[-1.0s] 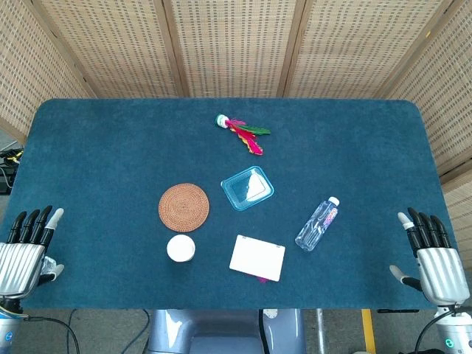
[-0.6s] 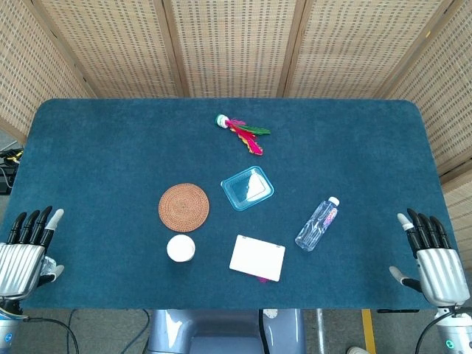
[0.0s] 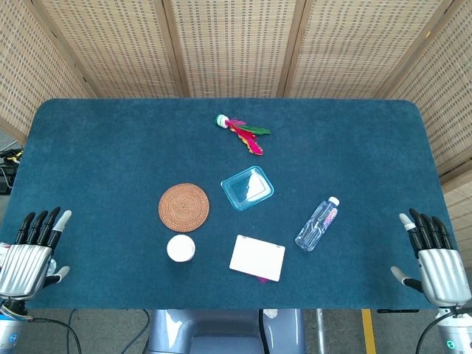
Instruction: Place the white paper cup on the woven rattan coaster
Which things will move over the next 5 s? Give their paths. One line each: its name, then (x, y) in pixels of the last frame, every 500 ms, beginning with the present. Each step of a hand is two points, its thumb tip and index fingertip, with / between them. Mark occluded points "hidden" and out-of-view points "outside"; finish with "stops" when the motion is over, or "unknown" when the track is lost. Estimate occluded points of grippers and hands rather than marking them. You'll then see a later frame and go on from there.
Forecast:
white paper cup: (181, 249) (181, 249) (181, 249) (181, 249) (181, 249) (181, 249) (181, 248) (182, 245) (174, 222) (170, 200) (178, 201)
left robot hand: (68, 268)/(69, 212) (82, 267)/(91, 212) (108, 264)/(135, 218) (132, 263)/(168, 222) (151, 264)/(191, 226) (162, 264)/(200, 231) (170, 262)/(204, 233) (172, 257)/(198, 231) (161, 236)/(188, 205) (159, 215)/(183, 183) (168, 215)/(189, 181)
right robot hand: (392, 268)/(401, 215) (392, 268)/(401, 215) (392, 268)/(401, 215) (394, 268)/(404, 215) (396, 267)/(409, 213) stops

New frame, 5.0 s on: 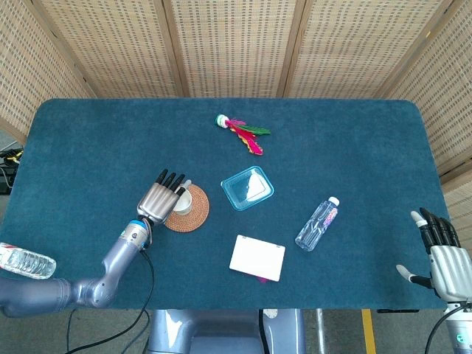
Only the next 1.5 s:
left robot hand: (169, 215)/(190, 181) (152, 212)/(175, 170) (109, 227)/(122, 178) (77, 253)/(80, 202)
right robot hand: (398, 266)/(412, 212) (396, 266)/(410, 212) (393, 267)/(405, 213) (389, 268)/(398, 215)

